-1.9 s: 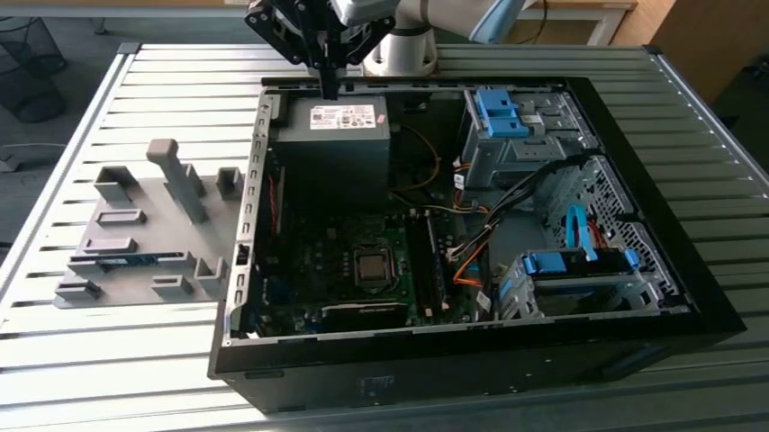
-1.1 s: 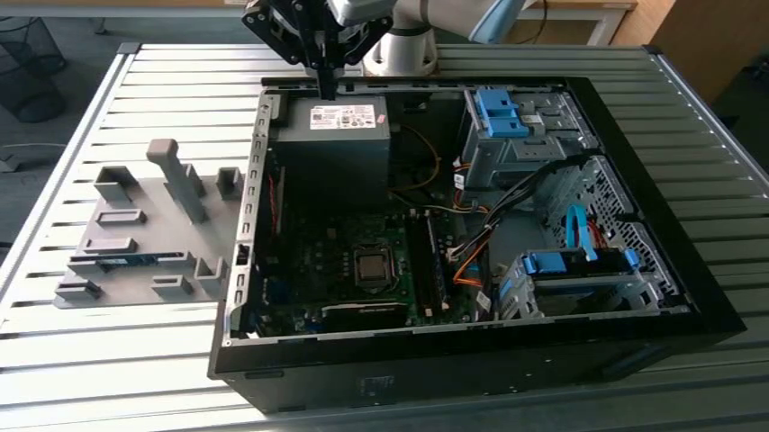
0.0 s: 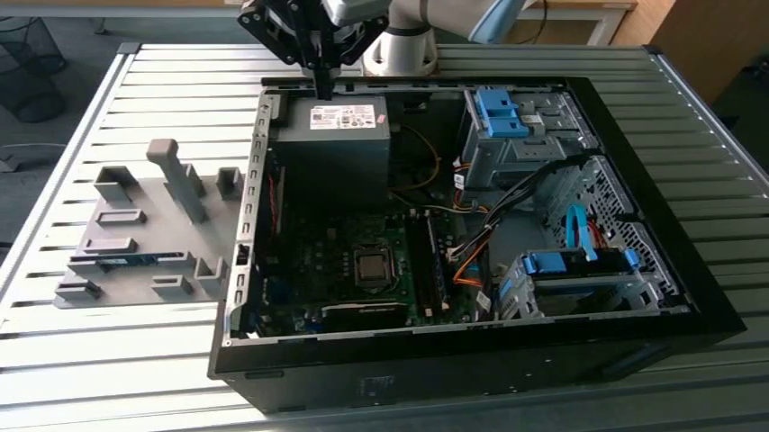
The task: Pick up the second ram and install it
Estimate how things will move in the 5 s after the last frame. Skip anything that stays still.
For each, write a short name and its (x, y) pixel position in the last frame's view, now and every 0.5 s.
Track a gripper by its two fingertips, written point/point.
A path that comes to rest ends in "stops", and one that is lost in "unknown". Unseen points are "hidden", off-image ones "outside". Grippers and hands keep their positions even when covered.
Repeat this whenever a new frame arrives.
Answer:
gripper: (328, 103)/(327, 103) (326, 103)/(326, 103) (325, 103)/(324, 103) (323, 103)/(323, 103) (322, 103)/(321, 103) (320, 103)/(320, 103) (319, 103)/(318, 103) (317, 103)/(316, 103) stops

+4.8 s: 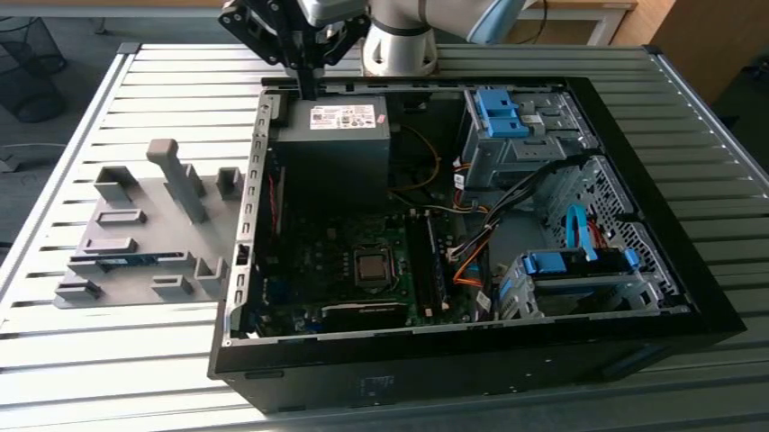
gripper: (313, 103)/(312, 103) (311, 103)/(311, 103) (309, 103)/(309, 103) (308, 103)/(307, 103) (306, 103)/(306, 103) (304, 103)/(303, 103) (299, 103)/(299, 103) (295, 103)/(294, 103) (291, 103)/(291, 103) (287, 103)/(286, 103) (282, 103)/(282, 103)

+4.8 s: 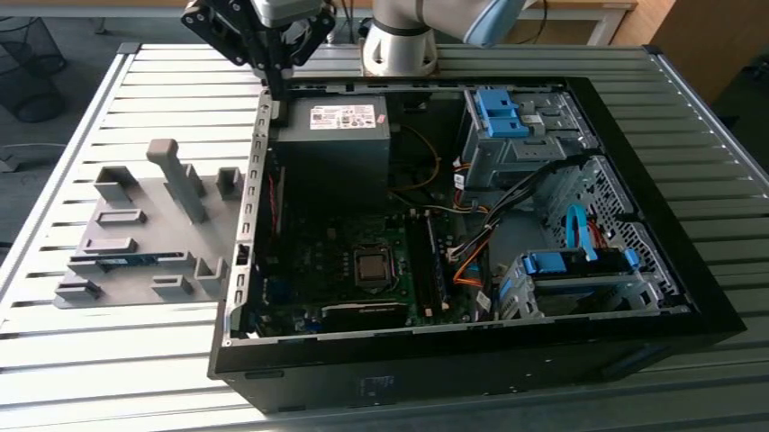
gripper: (284, 103)/(283, 103) (280, 103)/(279, 103) (275, 103)/(275, 103) (271, 104)/(271, 104) (267, 104)/(267, 104) (263, 104)/(262, 104) (259, 104)/(258, 104) (254, 104)/(254, 104) (250, 104)/(250, 104) (246, 104)/(246, 104) (242, 104)/(241, 104)

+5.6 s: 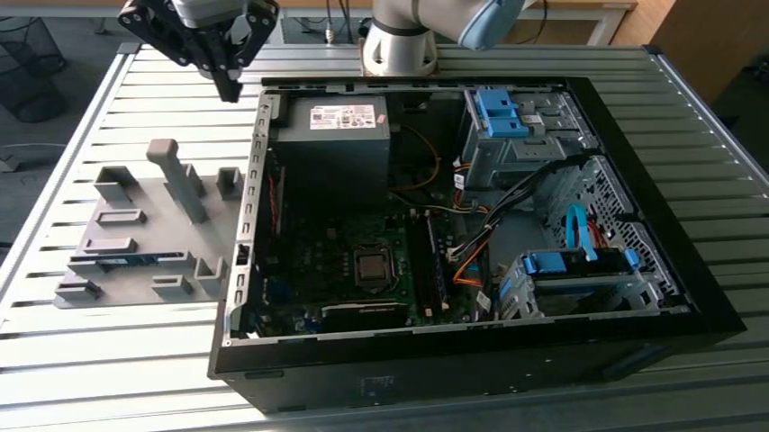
gripper: (236, 104)/(235, 104) (230, 104)/(230, 104) (225, 104)/(225, 104) (220, 104)/(219, 104) (215, 104)/(215, 104) (211, 104)/(210, 104) (202, 104)/(202, 104) (194, 105)/(193, 105) (188, 105)/(187, 105) (181, 105)/(181, 105) (176, 105)/(175, 105)

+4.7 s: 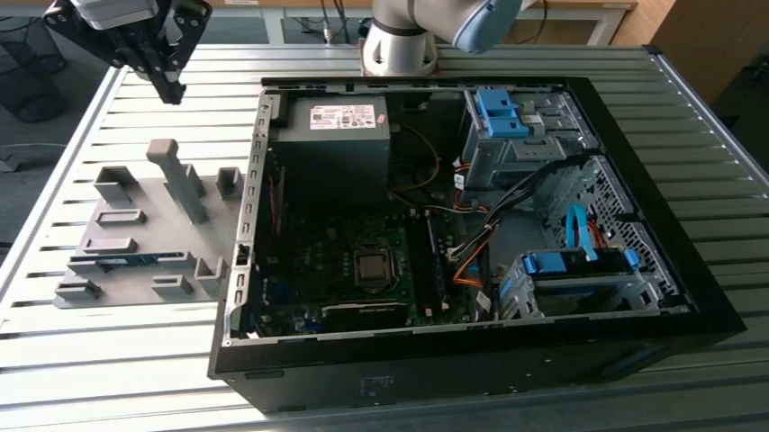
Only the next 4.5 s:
gripper: (179, 105)/(178, 105) (174, 105)/(173, 105) (169, 105)/(168, 105) (165, 105)/(164, 105) (161, 106)/(160, 106) (156, 106)/(155, 106) (150, 106)/(150, 106) (145, 106)/(144, 106) (140, 106)/(139, 106) (134, 106)/(134, 106)

